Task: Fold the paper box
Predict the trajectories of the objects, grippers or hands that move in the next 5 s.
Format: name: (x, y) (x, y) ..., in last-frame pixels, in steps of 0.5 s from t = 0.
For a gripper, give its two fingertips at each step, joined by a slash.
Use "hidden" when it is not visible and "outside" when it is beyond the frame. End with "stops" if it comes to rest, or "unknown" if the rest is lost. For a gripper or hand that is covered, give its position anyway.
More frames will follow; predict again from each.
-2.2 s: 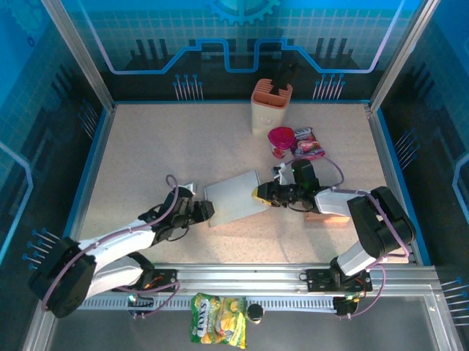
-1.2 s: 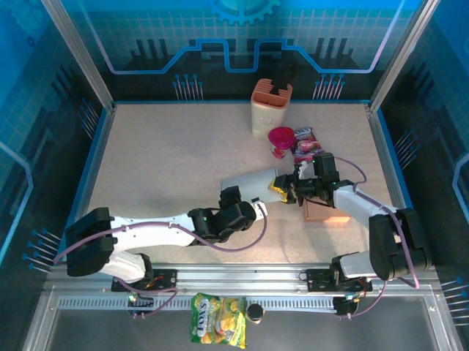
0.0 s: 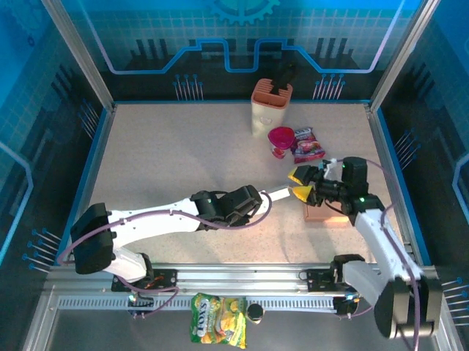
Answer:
white paper box: (261, 199) (253, 208) (248, 213) (245, 211) (244, 210) stops
robot's left gripper: (244, 202)/(246, 210) (234, 217)/(236, 224) (233, 214)/(235, 221) (228, 211)/(231, 219) (231, 208)/(235, 218) (230, 210)/(234, 219) (230, 209)/(233, 218) stops
robot's right gripper: (289, 175)/(293, 189) (287, 206)/(293, 216) (266, 207)/(274, 216) (261, 204)/(269, 214) (263, 199)/(272, 212) (260, 192)/(266, 204) (267, 191)/(272, 203) (261, 197)/(267, 208) (259, 197)/(263, 205) (271, 181)/(280, 188) (269, 189)/(279, 189)

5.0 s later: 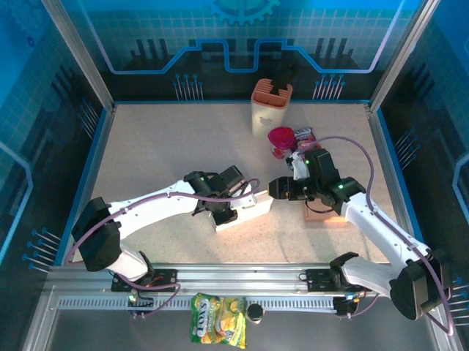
robot's left gripper: (229, 211)/(231, 217) (229, 211)/(231, 217) (229, 211)/(231, 217) (229, 211)/(231, 217) (229, 211)/(231, 217) (229, 211)/(231, 217) (229, 211)/(231, 217) (229, 211)/(231, 217) (228, 210)/(231, 217) (226, 200)/(232, 213) (227, 206)/(233, 218)
robot's right gripper: (269, 189)/(279, 189) (270, 192)/(276, 191) (271, 192)/(275, 192) (271, 189)/(276, 188) (271, 190)/(275, 189) (271, 190)/(274, 189) (270, 190)/(274, 188) (272, 190)/(272, 190) (273, 193)/(274, 193) (274, 198)/(275, 198) (273, 191)/(282, 188)

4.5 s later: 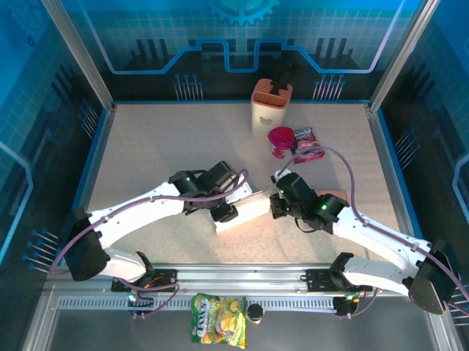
robot's left gripper: (226, 200)/(232, 213) (227, 206)/(233, 218) (229, 208)/(232, 215) (229, 207)/(232, 215) (229, 207)/(232, 215) (229, 207)/(232, 214) (228, 204)/(232, 214) (227, 200)/(233, 213) (220, 192)/(231, 207) (196, 203)/(206, 206) (195, 208)/(204, 210)
robot's right gripper: (274, 198)/(275, 198) (273, 191)/(282, 188) (271, 193)/(277, 191) (269, 188)/(274, 186) (270, 188)/(273, 187) (271, 187)/(272, 187) (269, 188)/(270, 188) stops

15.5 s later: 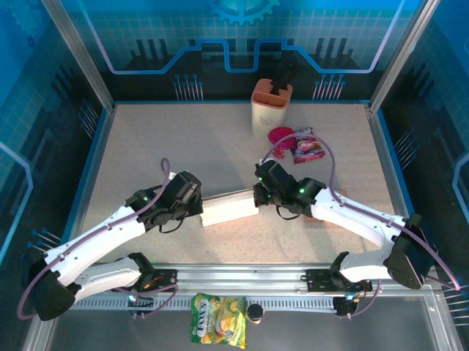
robot's left gripper: (197, 204)/(197, 203) (197, 204)/(197, 204) (196, 207)/(196, 207) (196, 207)/(196, 207) (197, 207)/(197, 207) (197, 207)/(197, 207) (188, 210)/(201, 208) (191, 209)/(200, 205) (197, 210)/(201, 208) (190, 209)/(198, 206) (197, 207)/(199, 206)
robot's right gripper: (259, 190)/(259, 190) (259, 190)/(259, 190) (257, 194)/(267, 193) (254, 190)/(267, 200) (252, 184)/(258, 200) (253, 188)/(256, 198) (253, 191)/(255, 196) (254, 191)/(255, 196) (254, 192)/(255, 196) (254, 192)/(255, 196) (255, 192)/(259, 203)

